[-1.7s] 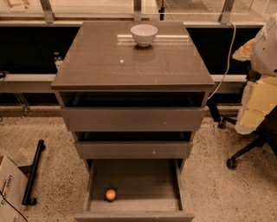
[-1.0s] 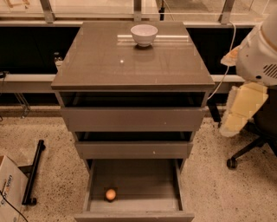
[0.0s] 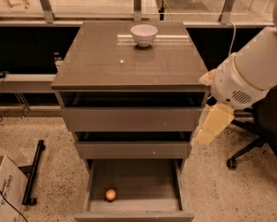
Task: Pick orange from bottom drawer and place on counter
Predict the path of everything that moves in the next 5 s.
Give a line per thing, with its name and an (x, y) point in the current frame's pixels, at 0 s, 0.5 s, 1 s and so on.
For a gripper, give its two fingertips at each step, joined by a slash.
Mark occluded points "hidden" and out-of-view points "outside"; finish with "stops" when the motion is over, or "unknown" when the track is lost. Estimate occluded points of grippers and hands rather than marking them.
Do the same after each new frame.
robot gripper: (198, 144)/(200, 80) (188, 152)/(192, 88) (177, 159)/(184, 96) (164, 167)/(172, 108) (151, 173)/(159, 120) (147, 175)/(156, 124) (143, 178)/(151, 128) (137, 182)/(147, 134) (133, 186)/(143, 140) (131, 189)/(141, 145) (129, 190)/(139, 149)

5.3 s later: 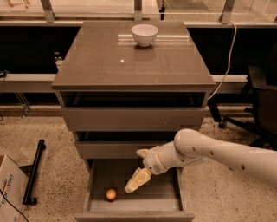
robot gripper: (128, 191)/(137, 152) (127, 191)/(136, 154) (124, 193)/(134, 157) (120, 195)/(130, 160) (118, 195)/(128, 161) (116, 194)/(127, 162) (116, 195)/(126, 165) (115, 195)/(126, 167) (115, 195)/(126, 168) (111, 197)/(123, 170) (107, 200)/(118, 171)

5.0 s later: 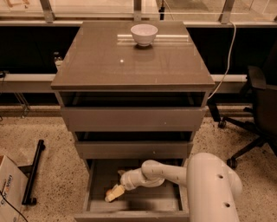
orange: (111, 194) (111, 194) (111, 194) (111, 194) (111, 194) (110, 193) (109, 192) (110, 190) (112, 189) (118, 192) (123, 192)
robot gripper: (107, 200)/(118, 171) (106, 201)/(118, 173) (106, 203)/(119, 175) (107, 203)/(120, 178) (106, 200)/(117, 182) (106, 197)/(113, 184) (104, 195)/(110, 185) (105, 193)/(110, 184) (107, 193)/(112, 183) (113, 198)/(116, 185) (119, 199)/(121, 184)

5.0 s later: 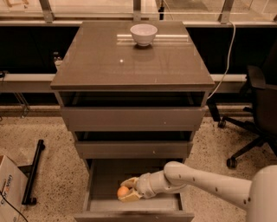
orange: (123, 192) (125, 185) (124, 176) (122, 166) (119, 150) (118, 139) (119, 137) (119, 126) (121, 111) (126, 94) (131, 78)
robot gripper: (119, 199)/(121, 184) (121, 193)/(122, 176) (121, 185)/(120, 167) (119, 175)/(117, 156) (116, 161)/(114, 141) (114, 149)/(113, 129) (115, 147)/(113, 127) (115, 137)/(113, 116) (117, 123)/(115, 101) (121, 106)/(120, 83) (126, 90)/(126, 67)

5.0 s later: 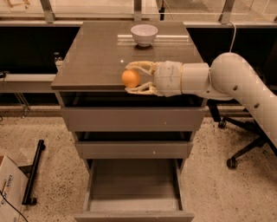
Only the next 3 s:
orange: (131, 78) (136, 69) (141, 59) (145, 53) (148, 54) (150, 58) (149, 60)
robot gripper: (126, 90)/(126, 67) (130, 79)/(132, 57) (135, 68)/(138, 48) (139, 61)/(143, 42) (142, 61)/(147, 45) (144, 64)/(149, 49) (143, 67)/(148, 51)

